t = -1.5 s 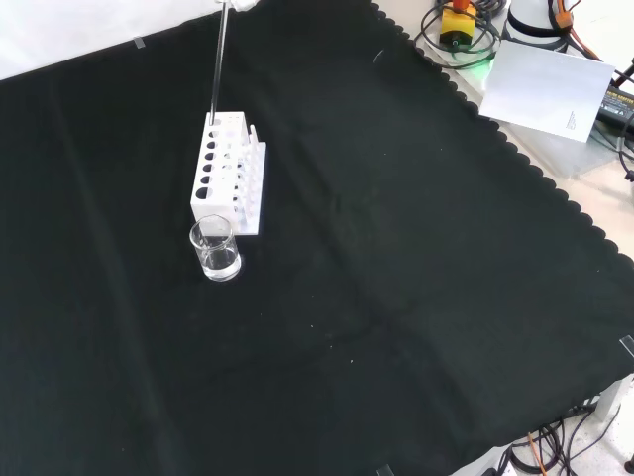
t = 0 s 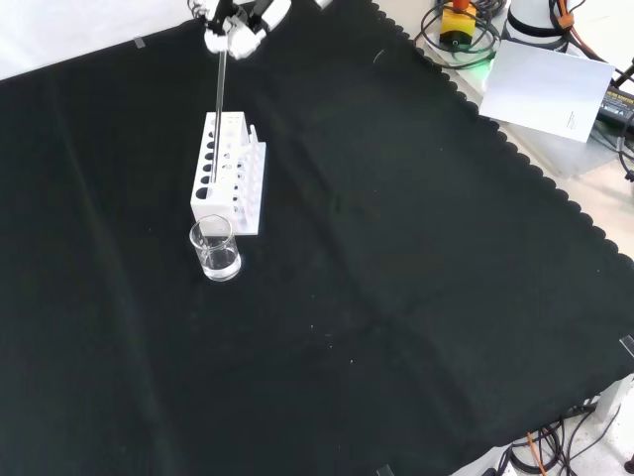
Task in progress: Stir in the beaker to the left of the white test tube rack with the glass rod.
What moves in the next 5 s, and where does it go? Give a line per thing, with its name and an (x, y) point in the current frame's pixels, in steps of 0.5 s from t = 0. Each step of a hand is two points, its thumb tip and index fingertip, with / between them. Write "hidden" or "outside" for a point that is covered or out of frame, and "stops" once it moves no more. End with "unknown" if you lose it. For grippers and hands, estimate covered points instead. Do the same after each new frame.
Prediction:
glass stirring rod: (219, 102) (214, 127) (210, 152) (210, 178) (202, 194) (212, 192) (222, 189) (205, 188) (193, 187) (200, 191) (205, 192)
five-fingered robot hand: (232, 44)/(217, 42) (225, 70)/(210, 70) (219, 96)/(203, 98) (216, 126)/(200, 130) (205, 148)/(190, 153) (216, 145)/(201, 150) (227, 143)/(211, 148) (208, 140)/(192, 145) (194, 139)/(178, 144) (203, 143)/(187, 148) (210, 144)/(194, 149)

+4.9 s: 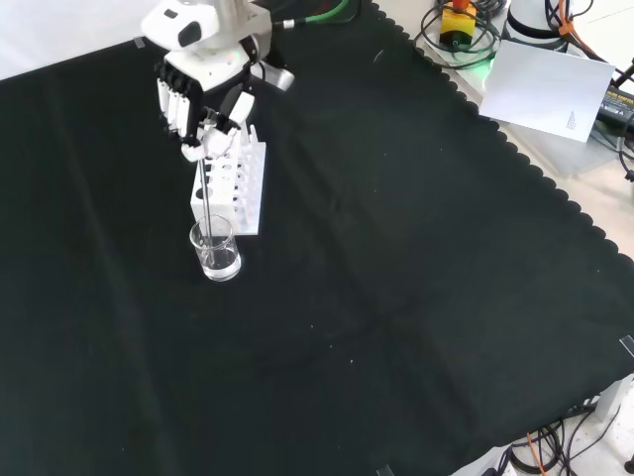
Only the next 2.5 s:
glass stirring rod: (205, 194) (204, 184) (203, 175) (212, 185) (198, 198) (204, 188)
five-fingered robot hand: (210, 147)/(194, 152) (208, 133)/(192, 138) (205, 120)/(190, 125) (216, 140)/(200, 145) (201, 155)/(185, 160) (207, 141)/(191, 146)

